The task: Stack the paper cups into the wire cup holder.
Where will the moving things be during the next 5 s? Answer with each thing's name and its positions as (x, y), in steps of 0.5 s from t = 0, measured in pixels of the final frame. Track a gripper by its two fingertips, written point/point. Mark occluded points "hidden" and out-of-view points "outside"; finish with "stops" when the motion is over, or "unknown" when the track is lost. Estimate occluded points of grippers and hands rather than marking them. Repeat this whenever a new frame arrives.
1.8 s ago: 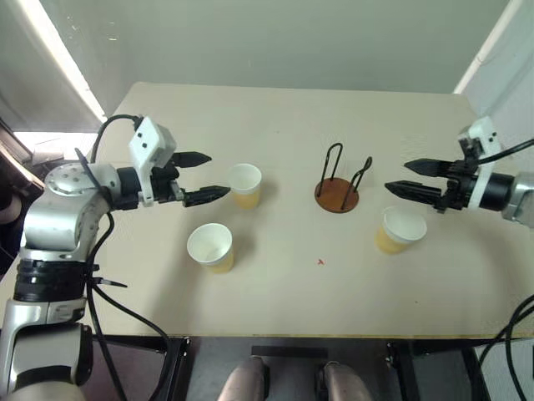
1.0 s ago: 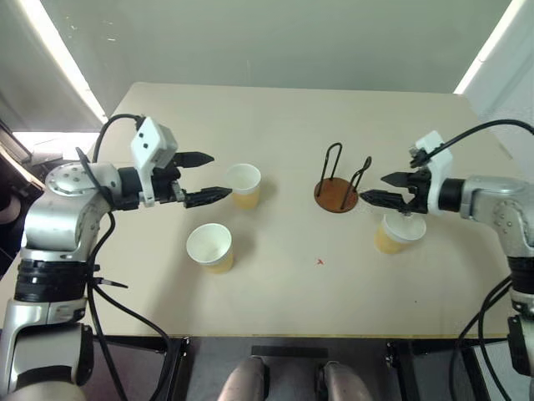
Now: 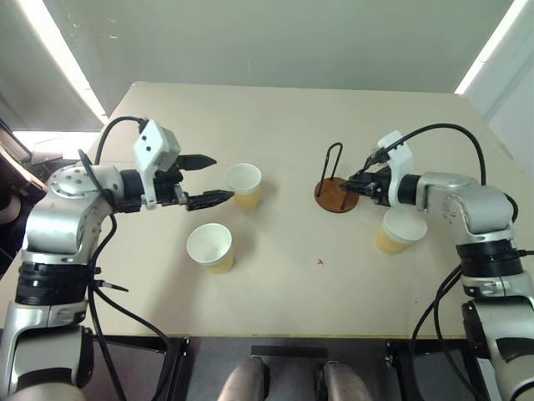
wire cup holder with wooden base: (340, 184) (333, 206) (326, 233) (323, 248) stops
yellow and white paper cup: (211, 248) (211, 248) (211, 248) (211, 248) (210, 248) (208, 249) (208, 250) (213, 251) (244, 219) (290, 185) (321, 187)
left gripper: (218, 162)/(235, 193) (233, 185)/(240, 222) (246, 203)/(243, 246) (248, 208)/(243, 252) (242, 218)/(235, 264) (230, 239)/(218, 287) (221, 249)/(209, 295) (224, 256)/(218, 284) (248, 228)/(251, 240) (287, 192)/(294, 208) (317, 193)/(322, 209)
right gripper: (346, 180)/(339, 186) (345, 200)/(341, 206) (341, 227)/(340, 233) (342, 234)/(343, 259) (362, 204)/(362, 247) (380, 171)/(379, 217) (368, 172)/(371, 218) (368, 173)/(369, 219) (378, 176)/(378, 222) (393, 189)/(391, 235) (401, 200)/(397, 246)

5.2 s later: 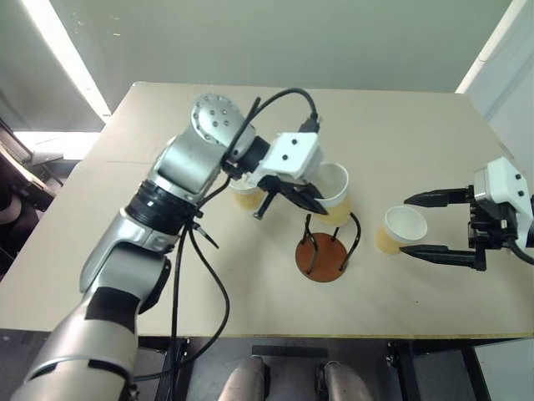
yellow and white paper cup: (329, 193) (333, 241) (332, 239) (332, 239) (331, 239) stops
yellow and white paper cup: (402, 230) (402, 230) (402, 230) (402, 230) (386, 212) (365, 189) (343, 190) (336, 211) (329, 231) stops
left gripper: (325, 199)/(329, 214) (334, 220)/(320, 241) (321, 166)/(306, 214) (264, 181)/(256, 226) (260, 185)/(252, 229) (253, 189)/(245, 233) (250, 190)/(243, 235) (252, 186)/(246, 231) (254, 181)/(250, 226) (246, 176)/(241, 214) (247, 179)/(241, 214)
right gripper: (404, 201)/(399, 249) (405, 199)/(399, 245) (407, 209)/(399, 249) (404, 217)/(400, 256) (388, 209)/(384, 238) (372, 194)/(365, 214) (353, 191)/(347, 208) (348, 169)/(344, 202) (343, 147)/(341, 196) (352, 145)/(346, 192) (354, 149)/(349, 197)

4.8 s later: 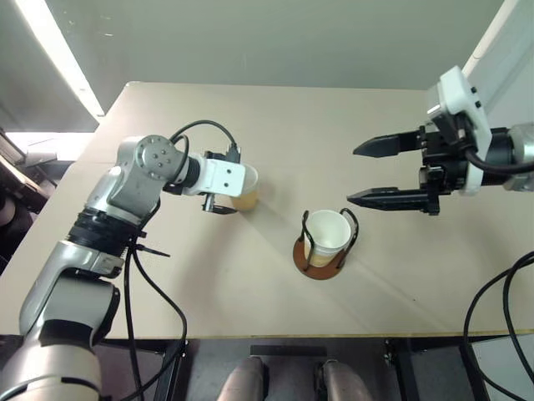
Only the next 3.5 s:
yellow and white paper cup: (242, 186) (242, 186) (244, 185) (293, 160) (327, 177) (334, 200) (330, 209) (335, 227)
left gripper: (244, 175)/(238, 211) (250, 185)/(245, 219) (249, 196)/(249, 206) (288, 165)/(295, 185) (317, 178)/(324, 202) (326, 200)/(330, 222) (322, 210)/(324, 230) (354, 204)/(329, 241)
right gripper: (352, 153)/(346, 198) (358, 144)/(352, 195) (365, 144)/(360, 195) (383, 169)/(385, 220) (397, 183)/(399, 234) (401, 185)/(401, 237) (399, 189)/(399, 241) (399, 189)/(399, 241)

